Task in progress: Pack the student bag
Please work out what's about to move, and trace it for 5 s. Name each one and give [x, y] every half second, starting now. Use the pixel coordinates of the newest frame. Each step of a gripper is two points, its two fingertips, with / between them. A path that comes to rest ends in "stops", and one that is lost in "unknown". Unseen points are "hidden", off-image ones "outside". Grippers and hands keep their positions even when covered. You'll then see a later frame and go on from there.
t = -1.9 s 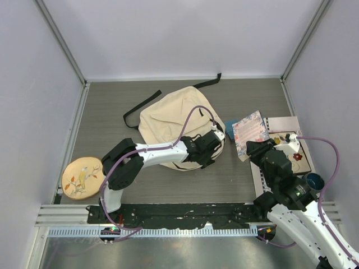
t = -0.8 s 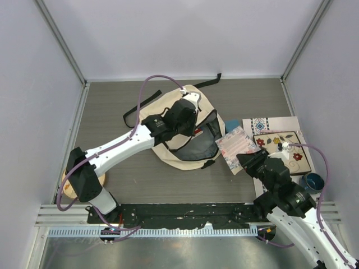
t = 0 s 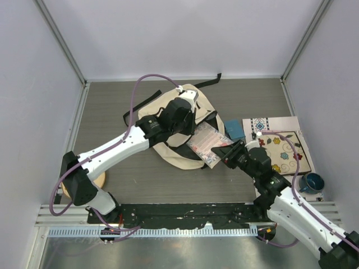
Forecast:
robot's left gripper: [196, 126]/[196, 126] [195, 125]/[195, 125] [194, 126]/[194, 127] [194, 128]/[195, 128] [193, 131]/[193, 131] [176, 136]/[195, 140] [145, 143]/[162, 137] [153, 148]/[164, 141] [158, 145]/[160, 143] stops
robot's right gripper: [212, 149]/[214, 152] [200, 139]/[202, 142] [183, 122]/[184, 125] [186, 131]/[192, 140] [200, 142]/[209, 150] [219, 135]/[230, 143] [197, 146]/[206, 148] [175, 151]/[184, 152] [164, 149]/[173, 148] [167, 148]/[172, 148] [169, 147]/[174, 146]

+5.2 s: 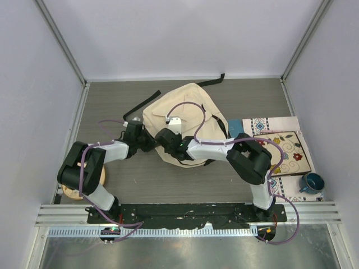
robot's left gripper: [159, 144]/[160, 144] [159, 144]/[159, 144] [158, 146]/[167, 137] [149, 150]/[160, 138] [160, 141]/[160, 141] [157, 141]/[157, 141] [149, 143]/[151, 140] [147, 155]/[157, 144] [161, 165]/[170, 152] [171, 159]/[178, 149] [179, 159]/[182, 155]
robot's right gripper: [169, 145]/[174, 144] [172, 145]/[172, 145] [175, 148]/[175, 148] [174, 149]/[175, 149] [175, 151]/[175, 151] [185, 156]/[185, 156] [188, 157]/[188, 157] [187, 158]/[187, 158] [186, 158]/[186, 158] stops

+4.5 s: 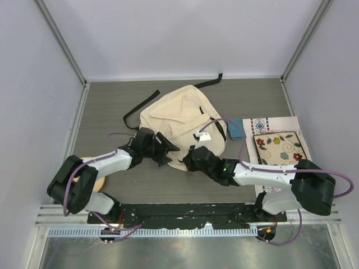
cream backpack: [183, 128] [184, 128] [185, 127] [185, 127] [186, 126] [187, 126] [188, 126] [188, 126] [188, 126] [180, 127] [175, 129]
robot's left gripper: [171, 159]/[179, 149] [180, 159]/[182, 156] [183, 158]/[183, 158] [177, 153]/[177, 153] [156, 146]/[156, 146] [158, 154]/[167, 142] [178, 161]/[187, 148] [190, 159]/[192, 155] [189, 155]/[189, 155] [164, 148]/[164, 148] [146, 152]/[147, 150]
robot's right gripper: [184, 159]/[185, 159] [184, 160]/[185, 160] [185, 160]/[185, 160] [192, 161]/[193, 161] [204, 153]/[204, 153] [207, 156]/[207, 156] [199, 157]/[200, 157] [200, 157]/[200, 157] [205, 154]/[205, 154] [213, 147]/[214, 147] [212, 147]/[213, 147]

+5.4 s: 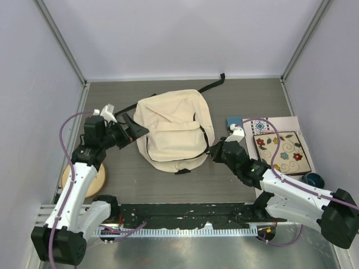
cream backpack: [174, 131] [174, 131] [174, 134] [174, 136] [174, 137] [174, 139] stops
robot's left gripper: [136, 138]/[149, 131] [177, 149]/[193, 162] [186, 155]/[193, 163] [186, 165]/[186, 165] [184, 173]/[184, 173] [188, 160]/[205, 172] [201, 164]/[203, 166] [196, 169]/[196, 169] [195, 171]/[195, 171] [181, 146]/[201, 152] [185, 126]/[204, 128]
robot's right gripper: [211, 148]/[211, 148] [211, 148]/[211, 148] [211, 148]/[211, 148] [207, 140]/[208, 140] [209, 134]/[209, 134] [208, 140]/[208, 140] [209, 139]/[210, 139] [207, 139]/[207, 139] [205, 135]/[205, 135] [206, 129]/[214, 131] [214, 142]/[221, 145]

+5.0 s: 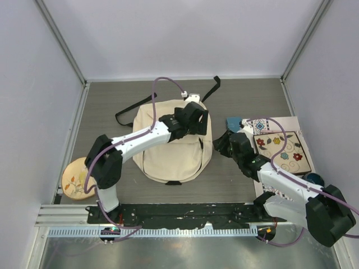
robot's left gripper: [185, 126]/[204, 128] [187, 129]/[199, 131] [190, 130]/[197, 131] [193, 131]/[193, 131] [191, 130]/[191, 130] [190, 130]/[190, 130] [189, 130]/[189, 130] [170, 130]/[170, 130] [147, 131]/[149, 131] [128, 135]/[147, 131] [127, 138]/[147, 133]
robot's right gripper: [214, 142]/[221, 145] [216, 142]/[221, 144] [216, 142]/[220, 144] [212, 143]/[217, 145] [197, 136]/[203, 139] [194, 134]/[199, 137] [196, 136]/[196, 136] [199, 135]/[199, 135] [199, 134]/[199, 134] [214, 124]/[225, 130] [238, 122]/[247, 132]

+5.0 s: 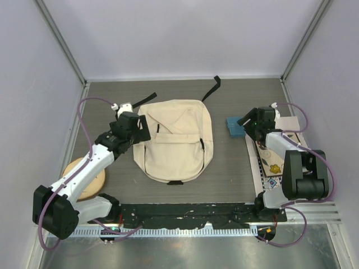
blue wallet: [236, 127] [236, 127] [235, 125] [237, 123] [238, 118] [228, 118] [218, 120] [216, 121] [214, 122] [213, 140] [213, 161]
robot's left gripper: [127, 138]/[147, 133] [128, 140]/[147, 136] [128, 140]/[148, 136] [128, 141]/[147, 136] [135, 136]/[154, 131] [171, 130]/[183, 121] [198, 128]/[206, 117] [206, 125]/[214, 115] [211, 120]/[212, 118] [194, 120]/[196, 119] [192, 134]/[195, 134]
robot's right gripper: [238, 122]/[247, 132] [236, 127]/[243, 138] [238, 130]/[241, 134] [239, 131]/[239, 132] [241, 120]/[241, 120] [239, 118]/[239, 118] [225, 122]/[225, 122] [222, 121]/[222, 121] [220, 127]/[220, 127] [216, 130]/[221, 137] [206, 129]/[211, 136]

